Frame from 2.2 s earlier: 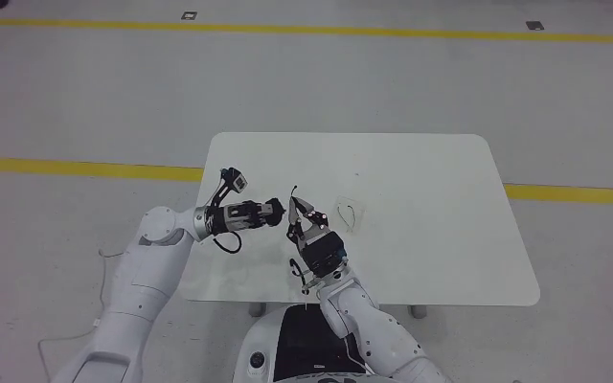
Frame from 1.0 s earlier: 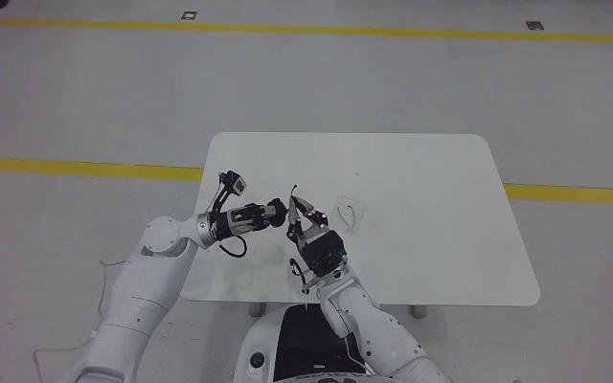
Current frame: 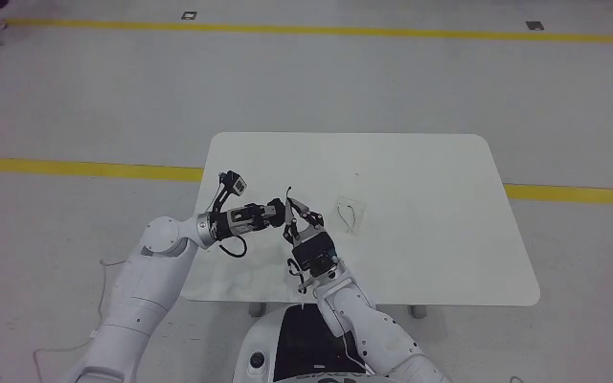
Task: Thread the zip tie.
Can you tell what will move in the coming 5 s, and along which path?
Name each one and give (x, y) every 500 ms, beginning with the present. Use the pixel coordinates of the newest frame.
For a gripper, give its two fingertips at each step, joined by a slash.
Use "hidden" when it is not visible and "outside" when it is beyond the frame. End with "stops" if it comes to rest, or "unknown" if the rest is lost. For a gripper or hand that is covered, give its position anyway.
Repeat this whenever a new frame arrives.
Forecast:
robot's right gripper: (287, 197)/(287, 196) (287, 197)/(287, 197) (288, 196)/(288, 196) (287, 196)/(288, 196) (286, 198)/(287, 197) (287, 198)/(288, 198) (292, 197)/(292, 197) (287, 200)/(288, 200) (289, 202)/(290, 202) (288, 204)/(289, 203) (276, 218)/(325, 192)

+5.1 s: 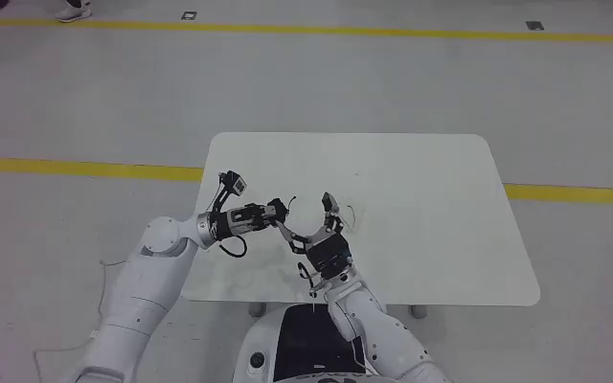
black zip tie: (288, 209) (274, 204) (275, 203) (266, 190) stops
black holder with eyelet: (276, 213) (263, 211) (265, 211) (258, 200) stops
robot's left gripper: (286, 209)/(286, 209) (272, 206)/(272, 206) (274, 206)/(274, 205) (267, 195)/(266, 194) stops
robot's right gripper: (274, 222)/(328, 192) (276, 225)/(332, 191) (269, 232)/(316, 192) (276, 227)/(324, 188) (274, 227)/(322, 187) (274, 217)/(301, 192) (271, 214)/(292, 195) (269, 213)/(287, 196) (267, 214)/(285, 197) (269, 213)/(286, 197) (271, 209)/(283, 198)

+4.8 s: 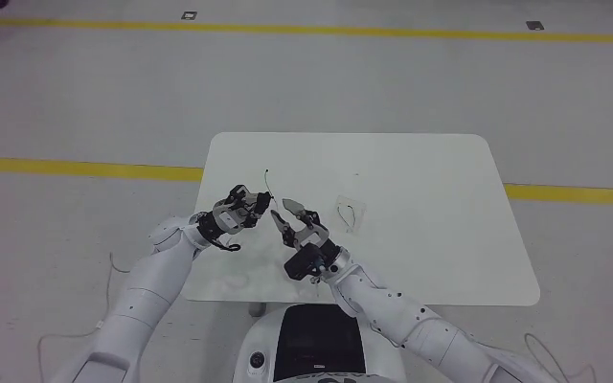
black zip tie: (270, 191) (270, 192) (272, 194) (274, 198) (276, 200) (278, 202) (278, 204) (278, 206) stops
robot's right gripper: (270, 211)/(285, 197) (273, 207)/(281, 199) (277, 203)/(277, 202) (281, 202)/(282, 202) (282, 203)/(283, 203) (281, 204)/(281, 203) (280, 205)/(280, 205) stops

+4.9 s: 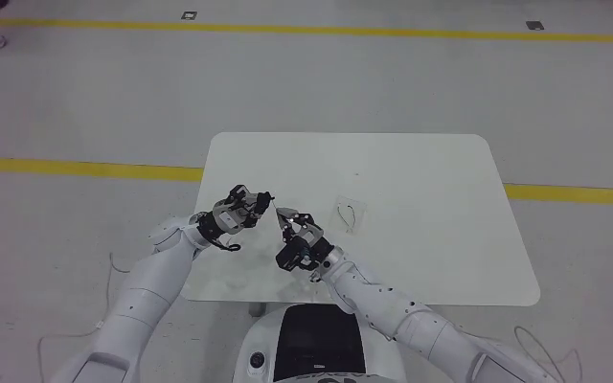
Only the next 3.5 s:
black holder with eyelet: (262, 202) (262, 202) (262, 202) (259, 202) (247, 200) (250, 202) (256, 207) (257, 209)
robot's left gripper: (271, 197)/(270, 197) (271, 197)/(270, 197) (271, 197)/(270, 197) (271, 197)/(270, 197) (257, 195)/(256, 195) (261, 197)/(260, 196) (267, 205)/(267, 204) (267, 205)/(267, 204)
robot's right gripper: (277, 207)/(277, 207) (273, 210)/(274, 210) (276, 209)/(276, 209) (271, 222)/(297, 194) (299, 221)/(337, 187) (304, 220)/(340, 187) (327, 210)/(363, 183) (327, 210)/(363, 183)

